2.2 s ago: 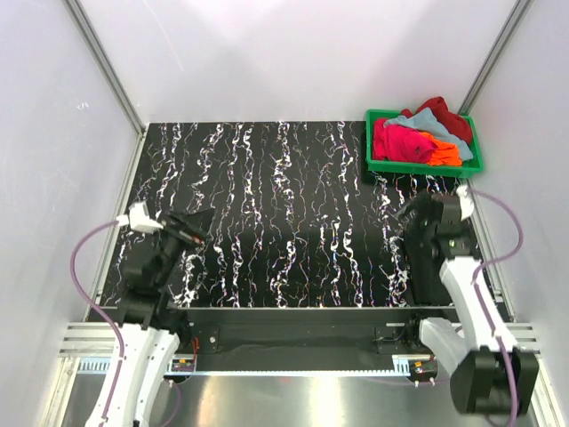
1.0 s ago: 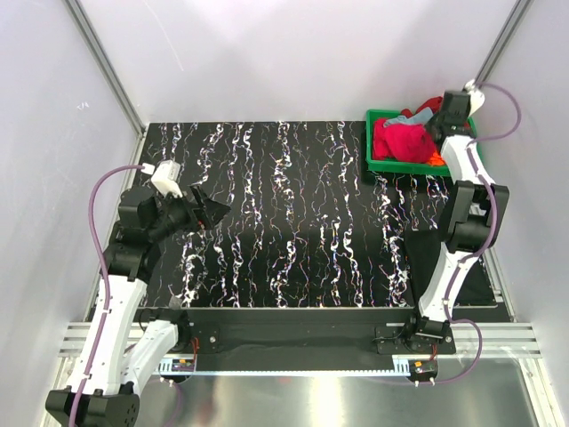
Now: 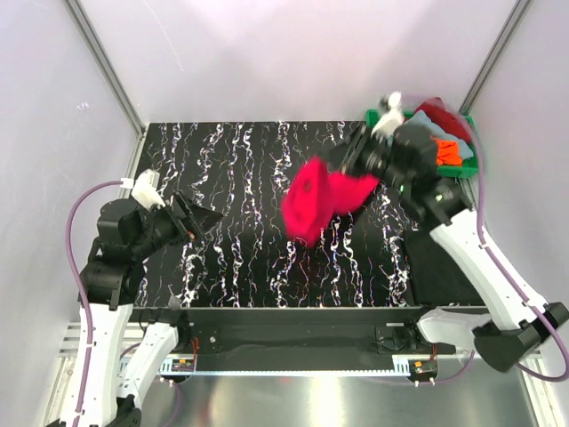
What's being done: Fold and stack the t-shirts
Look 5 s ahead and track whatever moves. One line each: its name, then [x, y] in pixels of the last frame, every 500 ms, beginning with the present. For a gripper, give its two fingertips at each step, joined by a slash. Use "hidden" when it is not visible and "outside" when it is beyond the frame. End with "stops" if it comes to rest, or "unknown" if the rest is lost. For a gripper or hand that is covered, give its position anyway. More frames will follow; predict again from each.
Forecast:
bright pink-red t-shirt: [322, 197] [313, 226] [313, 226] [313, 226] [304, 218] [280, 232] [263, 242] [263, 240] [261, 242] [264, 254] [266, 265]
robot's left gripper: [201, 221]/[222, 213] [251, 242]/[275, 238] [273, 250]/[293, 252] [282, 255]/[282, 255] [253, 222]/[253, 222] [205, 223]/[205, 223] [215, 223]/[215, 223] [210, 219]/[210, 219] [193, 219]/[193, 219] [179, 244]/[179, 244] [199, 228]/[199, 228]
robot's right gripper: [318, 152]/[322, 153] [352, 195]/[371, 202] [343, 211]/[360, 216] [343, 215]/[352, 217] [353, 220]/[353, 220] [371, 208]/[375, 210] [340, 225]/[351, 231] [326, 217]/[333, 222] [335, 220]/[335, 220] [376, 229]/[376, 229] [371, 209]/[371, 209]

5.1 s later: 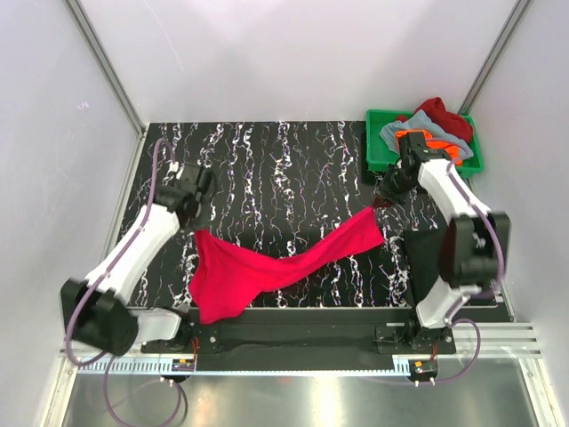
bright pink-red t-shirt: [267, 267] [274, 248] [276, 245] stops
robot's left gripper: [195, 227]/[195, 227] [185, 211]/[209, 206] [190, 273]/[204, 264] [199, 288]/[207, 280] [196, 286]/[203, 279] [199, 285]/[199, 285] [226, 248]/[226, 248] [231, 250]/[240, 247] [226, 253]/[242, 247] [237, 251]/[237, 251] [234, 241]/[234, 241]
robot's right gripper: [373, 207]/[373, 207] [376, 204]/[382, 207] [366, 230]/[375, 235] [361, 235]/[369, 240] [360, 234]/[367, 239] [360, 235]/[366, 240] [363, 237]/[369, 243] [362, 235]/[369, 240] [362, 237]/[368, 242] [366, 235]/[371, 239] [377, 234]/[380, 237]

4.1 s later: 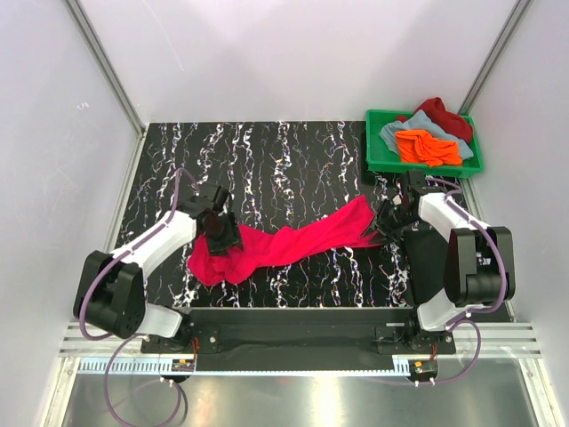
bright pink-red t-shirt: [279, 243] [280, 242] [280, 242] [277, 235] [262, 202] [259, 137] [243, 133] [272, 214] [266, 210] [259, 187] [252, 174]
robot's left gripper: [229, 254]/[243, 249] [237, 245]/[237, 245] [232, 240]/[232, 240] [226, 229]/[226, 229] [186, 138]/[186, 138] [140, 37]/[140, 37] [17, 49]/[17, 49] [80, 64]/[80, 64] [158, 134]/[158, 134] [176, 127]/[176, 127] [175, 88]/[175, 88]
robot's right gripper: [362, 237]/[368, 242] [373, 233]/[377, 236] [376, 234]/[379, 237] [375, 229]/[375, 229] [386, 169]/[386, 169] [413, 65]/[413, 65] [449, 91]/[449, 91] [429, 90]/[429, 90] [345, 114]/[345, 114] [333, 117]/[333, 117] [339, 95]/[339, 95]

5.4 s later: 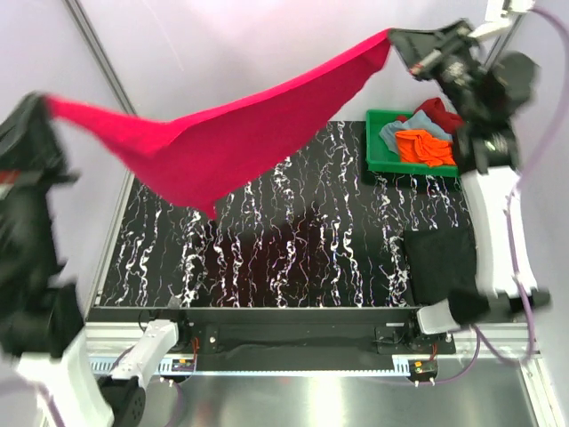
bright pink-red t-shirt: [230, 137] [232, 222] [270, 238] [274, 233] [259, 223] [262, 229] [266, 232] [267, 232] [263, 220] stops
robot's left gripper: [36, 88]/[36, 88] outside [159, 151]/[159, 151] [179, 159]/[179, 159] [141, 148]/[141, 148] [171, 148]/[171, 148] [174, 179]/[182, 176] [211, 198]/[217, 195] [202, 181]/[206, 177] [194, 185]/[208, 179] [216, 250]/[227, 244]
robot's right gripper: [390, 31]/[390, 31] [397, 67]/[397, 67] [342, 120]/[342, 120] [329, 136]/[329, 136] [332, 132]/[332, 132] [331, 128]/[331, 128] [331, 134]/[339, 140] [333, 191]/[334, 192] [352, 210]/[353, 211] [359, 204]/[368, 207] [360, 220]/[367, 222]

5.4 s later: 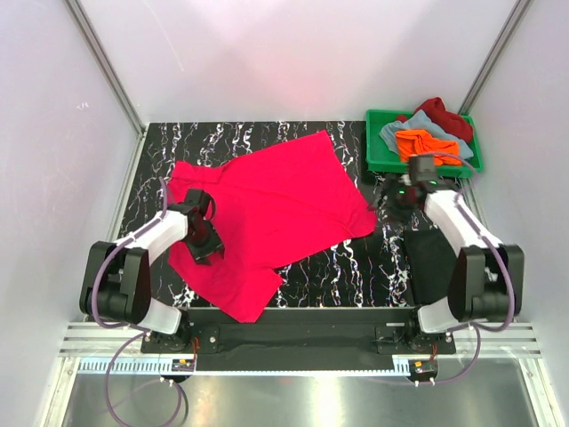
bright pink-red t-shirt: [261, 217] [261, 217] [261, 217] [261, 217] [261, 217] [262, 217] [265, 218] [271, 221] [285, 227] stops
robot's left gripper: [211, 263]/[221, 256] [216, 258]/[226, 253] [215, 256]/[226, 251] [218, 254]/[228, 250] [218, 253]/[228, 249] [214, 255]/[224, 251] [205, 250]/[219, 244] [216, 250]/[227, 246] [224, 256]/[238, 251] [232, 189]/[240, 182] [240, 187]/[246, 180]
robot's right gripper: [368, 211]/[384, 220] [366, 226]/[375, 235] [347, 183]/[358, 192] [356, 207]/[366, 217] [355, 212]/[355, 212] [378, 221]/[378, 221] [389, 228]/[394, 230] [317, 206]/[322, 206] [342, 222]/[347, 223] [335, 207]/[343, 209] [337, 202]/[344, 204]

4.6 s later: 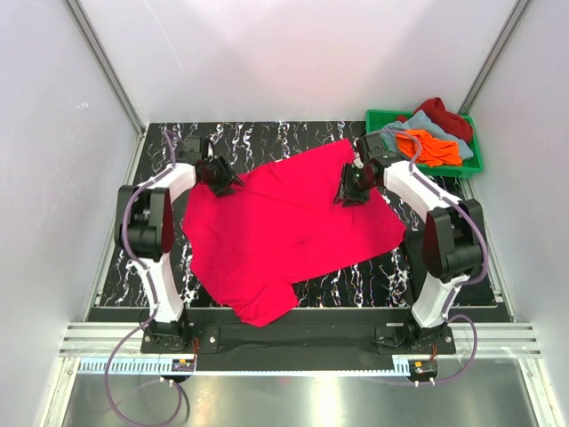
robot's left gripper: [234, 190]/[242, 184] [240, 187]/[246, 181] [239, 189]/[246, 182] [240, 185]/[242, 183] [240, 161]/[240, 161] [245, 180]/[253, 178] [234, 180]/[241, 180] [235, 186]/[241, 186] [238, 182]/[238, 182] [236, 167]/[236, 167] [245, 145]/[245, 145]
robot's right gripper: [335, 203]/[342, 206] [338, 203]/[346, 205] [341, 204]/[348, 207] [341, 204]/[349, 206] [341, 204]/[348, 207] [340, 208]/[348, 210] [341, 212]/[348, 215] [341, 212]/[348, 215] [340, 213]/[347, 215] [339, 219]/[346, 221] [341, 224]/[348, 227]

